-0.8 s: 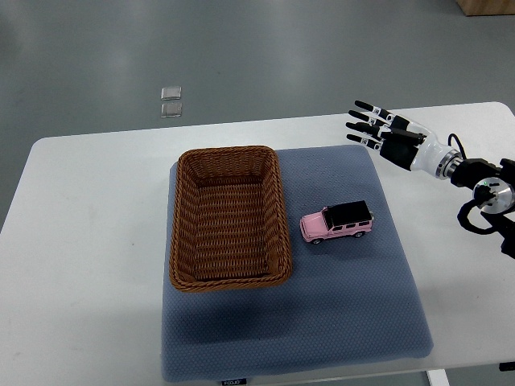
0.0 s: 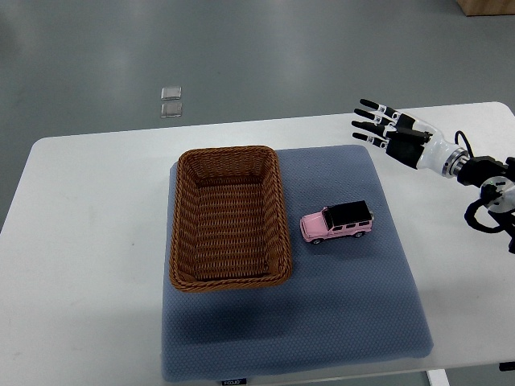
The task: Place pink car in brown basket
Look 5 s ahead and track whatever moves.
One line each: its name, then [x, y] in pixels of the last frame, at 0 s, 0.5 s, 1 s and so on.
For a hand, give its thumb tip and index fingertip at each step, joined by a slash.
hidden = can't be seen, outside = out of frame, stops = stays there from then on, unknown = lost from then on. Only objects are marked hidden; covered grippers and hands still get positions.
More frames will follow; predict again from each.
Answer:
pink toy car: [336, 222] [336, 222] [336, 222] [336, 222] [336, 222] [336, 222] [336, 222] [337, 221] [334, 209] [310, 167] [278, 177]
five-fingered robot hand: [362, 126]/[352, 123] [364, 142]/[356, 110] [362, 173]/[343, 126] [361, 207]/[324, 158] [359, 224]/[317, 177] [353, 232]/[317, 188] [347, 231]/[320, 201] [344, 228]/[323, 204] [342, 215]/[321, 191] [320, 174]/[297, 149] [292, 175]/[266, 145]

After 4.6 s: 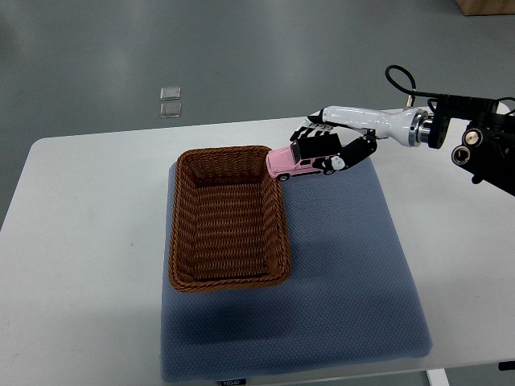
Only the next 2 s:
pink toy car: [303, 157] [271, 182] [238, 207] [225, 217] [225, 217]
five-fingered robot hand: [314, 164]/[291, 139] [287, 178]/[259, 147] [259, 192]/[226, 155] [281, 148]/[269, 114] [317, 110]/[322, 92]

